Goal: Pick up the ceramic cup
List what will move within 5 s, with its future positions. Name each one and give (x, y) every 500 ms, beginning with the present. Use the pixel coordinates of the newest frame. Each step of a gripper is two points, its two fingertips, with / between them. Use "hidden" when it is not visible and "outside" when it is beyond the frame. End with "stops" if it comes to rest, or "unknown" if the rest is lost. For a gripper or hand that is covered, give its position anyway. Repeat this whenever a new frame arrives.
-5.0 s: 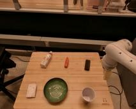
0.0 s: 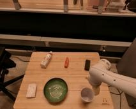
white ceramic cup: (87, 95) (87, 95) (87, 95) (86, 95) (86, 95) (86, 95) (86, 95) (85, 96) stops
robot's right gripper: (96, 95)/(86, 80) (94, 96)/(85, 81) (94, 98)/(84, 83) (93, 99)/(83, 84) (93, 100)/(82, 85) (93, 101)/(82, 87) (93, 101)/(82, 87) stops

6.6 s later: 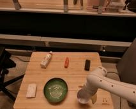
robot's right gripper: (92, 102)/(80, 88) (94, 103)/(82, 88) (97, 106)/(82, 91) (92, 108)/(76, 94) (93, 106)/(78, 92) (89, 105)/(74, 91) (91, 105)/(77, 91) (88, 103)/(74, 90) (87, 103)/(74, 90) (89, 103)/(75, 90) (87, 102)/(74, 91)

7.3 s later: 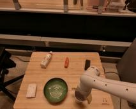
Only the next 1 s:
robot's right gripper: (88, 102)/(74, 90) (89, 101)/(74, 88) (89, 99)/(74, 86)

